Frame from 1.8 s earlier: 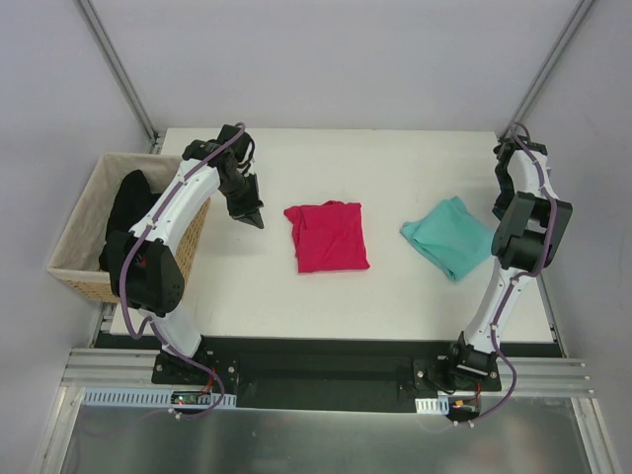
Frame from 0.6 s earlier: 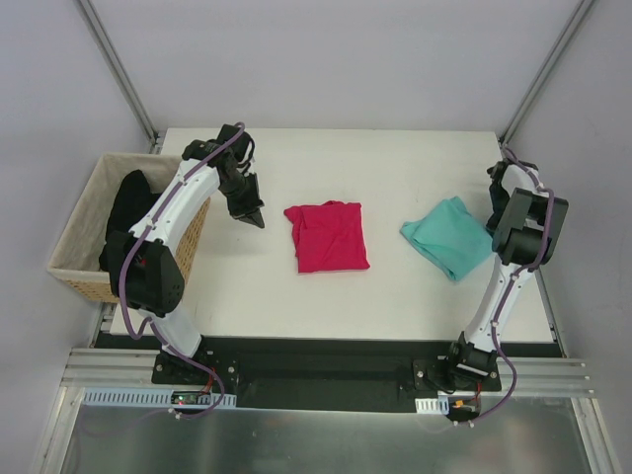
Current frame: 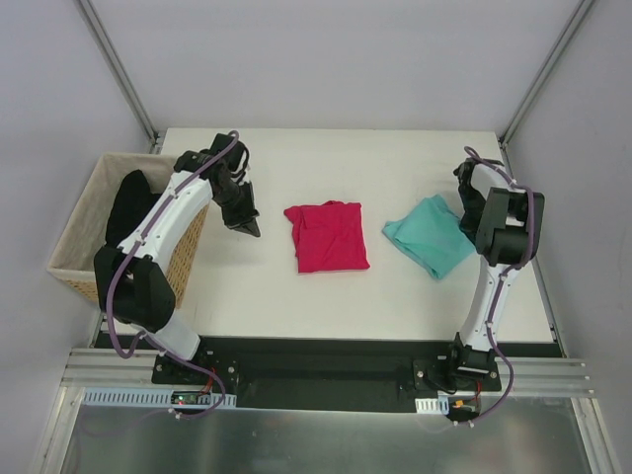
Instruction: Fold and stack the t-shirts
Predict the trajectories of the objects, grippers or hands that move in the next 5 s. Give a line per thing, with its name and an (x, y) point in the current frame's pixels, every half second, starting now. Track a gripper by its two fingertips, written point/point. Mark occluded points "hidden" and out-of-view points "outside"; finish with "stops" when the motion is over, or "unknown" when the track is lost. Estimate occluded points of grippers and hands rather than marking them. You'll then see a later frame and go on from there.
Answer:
folded teal t-shirt: (432, 236) (432, 236) (432, 236) (432, 236) (429, 236) (425, 235) (421, 235) stops
robot's right gripper: (482, 249)/(482, 249) (484, 256)/(484, 256) (482, 257)/(482, 257) (475, 248)/(475, 248) (459, 259)/(459, 259) (449, 272)/(449, 272) (426, 266)/(426, 266) (414, 262)/(414, 262) (411, 260)/(412, 260) (432, 210)/(432, 210) (469, 213)/(469, 213)

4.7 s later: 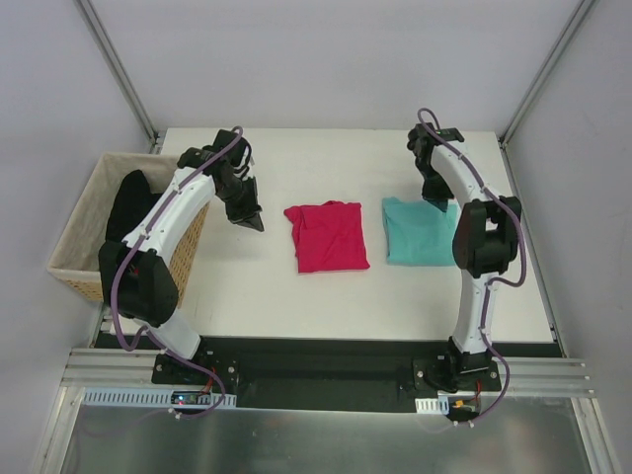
robot's right gripper: (446, 210)/(446, 210) (475, 213)/(475, 213) (464, 217)/(464, 217) (450, 215)/(450, 215) (446, 214)/(454, 215) (454, 203)/(467, 205) (449, 215)/(463, 217) (454, 222)/(468, 223) (415, 206)/(415, 206) (384, 224)/(384, 224) (370, 237)/(371, 237)

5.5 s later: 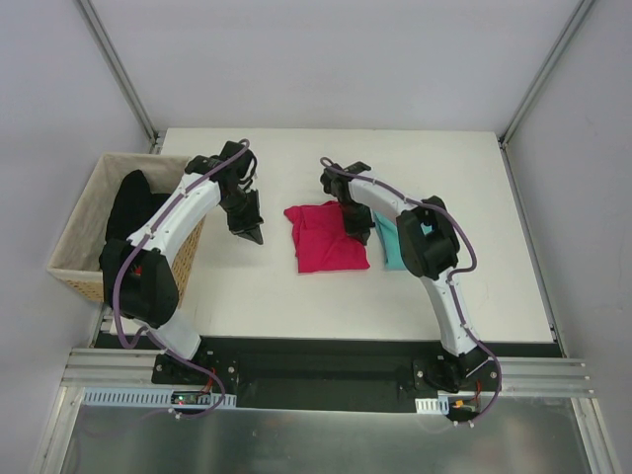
robot's left gripper: (262, 241)/(262, 241) (261, 243)/(261, 243) (261, 242)/(261, 242) (259, 242)/(263, 241) (275, 236)/(279, 235) (326, 239)/(330, 239) (337, 238)/(342, 238) (336, 239)/(341, 239) (334, 239)/(339, 239) (331, 242)/(335, 242) (328, 244)/(331, 243)
robot's right gripper: (365, 244)/(365, 244) (361, 246)/(361, 246) (359, 245)/(359, 245) (356, 244)/(365, 242) (388, 200)/(399, 199) (443, 209)/(459, 209) (442, 204)/(458, 205) (461, 213)/(461, 213) (452, 220)/(452, 220) (445, 220)/(445, 220) (438, 220)/(438, 220)

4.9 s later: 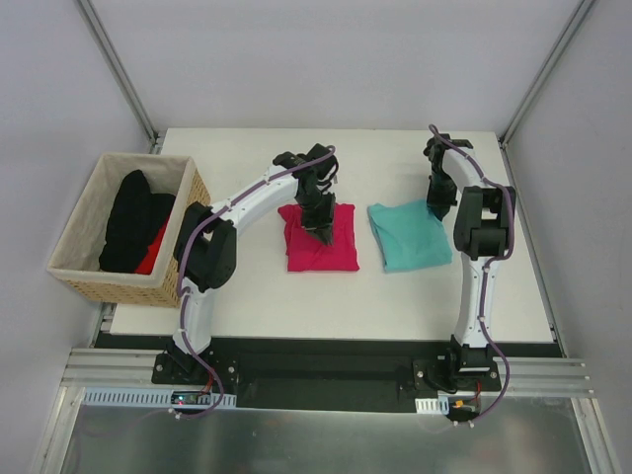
folded teal t-shirt: (411, 235) (405, 238) (401, 239) (399, 238) (392, 236) stops
robot's left gripper: (329, 243)/(333, 243) (327, 244)/(331, 243) (325, 242)/(329, 242) (322, 240)/(326, 239) (318, 241)/(321, 241) (317, 240)/(321, 239) (334, 241)/(338, 241) (349, 249)/(352, 249) stops
robot's right gripper: (440, 220)/(440, 220) (432, 220)/(436, 220) (451, 237)/(451, 237) (446, 254)/(446, 254) (427, 249)/(427, 249) (442, 233)/(452, 233) (428, 207)/(448, 209) (421, 200)/(442, 203) (417, 202)/(438, 206) (408, 199)/(431, 204) (405, 206)/(428, 210)

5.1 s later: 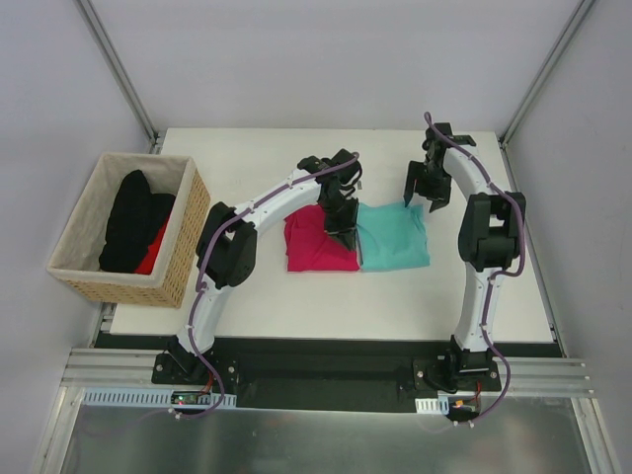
robot's left gripper: (352, 249)/(356, 249) (352, 250)/(355, 249) (351, 249)/(354, 249) (349, 253)/(352, 253) (350, 253)/(354, 253) (360, 262)/(366, 262) (362, 266)/(371, 265) (362, 269)/(370, 268) (362, 268)/(371, 266) (366, 268)/(373, 267) (371, 268)/(371, 268)
robot's right gripper: (407, 205)/(430, 210) (412, 209)/(433, 214) (412, 211)/(431, 216) (417, 214)/(420, 215) stops

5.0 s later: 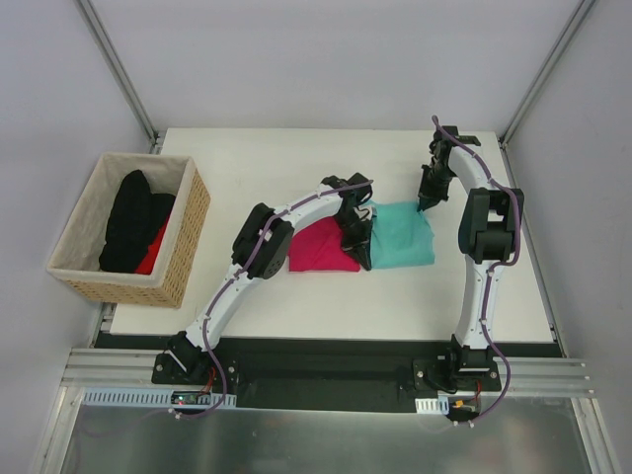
folded teal t-shirt: (398, 234) (396, 232) (391, 229) (391, 224) (391, 219) (390, 215) (388, 211) (383, 211) (371, 215) (358, 219) (346, 223)
robot's left gripper: (371, 268)/(371, 268) (368, 265)/(368, 265) (360, 254)/(360, 254) (359, 253)/(359, 253) (359, 246)/(359, 246) (356, 246)/(357, 246) (355, 236)/(356, 236) (350, 236)/(351, 236) (338, 241)/(338, 241) (323, 248)/(324, 248) (309, 259)/(309, 259)
robot's right gripper: (420, 211)/(420, 211) (419, 209)/(419, 209) (417, 208)/(417, 208) (418, 198)/(418, 198) (419, 195)/(419, 195) (417, 186)/(417, 186) (415, 184)/(415, 184) (410, 184)/(410, 184) (400, 185)/(400, 185) (385, 187)/(385, 187) (373, 192)/(373, 192)

